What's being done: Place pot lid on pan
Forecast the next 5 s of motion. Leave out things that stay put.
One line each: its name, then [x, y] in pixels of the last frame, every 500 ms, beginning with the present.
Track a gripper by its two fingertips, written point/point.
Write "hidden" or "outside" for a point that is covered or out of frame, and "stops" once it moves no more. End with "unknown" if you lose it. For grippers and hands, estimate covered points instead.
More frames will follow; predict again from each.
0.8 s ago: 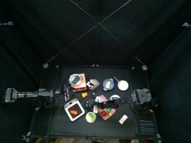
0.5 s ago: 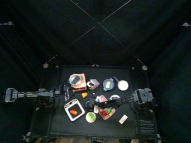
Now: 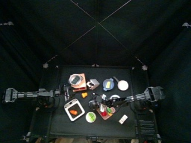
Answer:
dark round pot lid: [94, 105] [103, 94] [111, 87] [118, 85] [122, 85] stops
right gripper: [93, 106]/[94, 104] [103, 95]/[104, 93] [110, 88]/[111, 86] [117, 86]/[118, 84] [121, 86]/[123, 85] stops

